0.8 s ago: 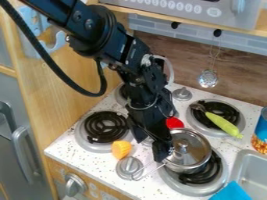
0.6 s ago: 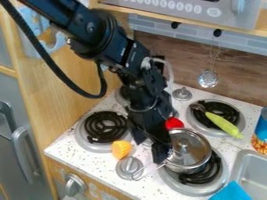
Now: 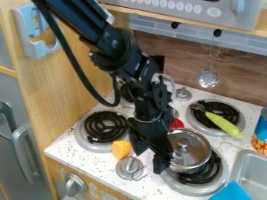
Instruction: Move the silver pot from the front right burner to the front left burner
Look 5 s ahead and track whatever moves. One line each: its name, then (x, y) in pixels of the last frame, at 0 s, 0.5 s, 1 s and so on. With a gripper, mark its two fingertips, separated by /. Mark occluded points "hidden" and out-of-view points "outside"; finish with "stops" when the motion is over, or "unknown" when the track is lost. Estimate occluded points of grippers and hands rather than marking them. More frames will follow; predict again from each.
silver pot with lid: (186, 151) (189, 148) (194, 145) (196, 145) (194, 146) (181, 141) (167, 138) (159, 133) (156, 126) (153, 121) (144, 120)
yellow toy corn piece: (121, 149) (121, 149) (121, 149) (121, 149) (121, 149) (121, 149) (121, 149) (121, 149) (121, 149) (121, 149) (115, 151)
red toy tomato: (174, 127) hidden hidden hidden hidden hidden hidden (175, 124) (176, 121) stops
black robot gripper: (138, 154)/(157, 173) (152, 159)/(170, 174) (161, 163)/(173, 172) (164, 165)/(174, 172) (163, 167)/(173, 174) (152, 164)/(163, 170) (140, 161)/(152, 167) (136, 156)/(148, 162) (139, 154)/(150, 157) (140, 152)/(152, 155) (132, 152)/(144, 154)

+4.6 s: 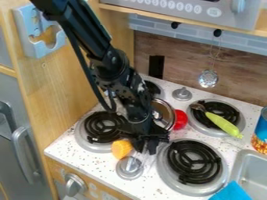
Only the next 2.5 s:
silver pot with lid: (153, 120) (142, 120) (132, 121) (121, 120) (112, 116) (107, 116)
yellow toy corn piece: (121, 149) (114, 152) (106, 154) (99, 156) (98, 157) (97, 157)
black robot gripper: (140, 152)/(152, 154) (130, 152)/(143, 154) (121, 152)/(133, 153) (111, 152)/(124, 152) (103, 145)/(115, 145) (97, 144)/(109, 143)

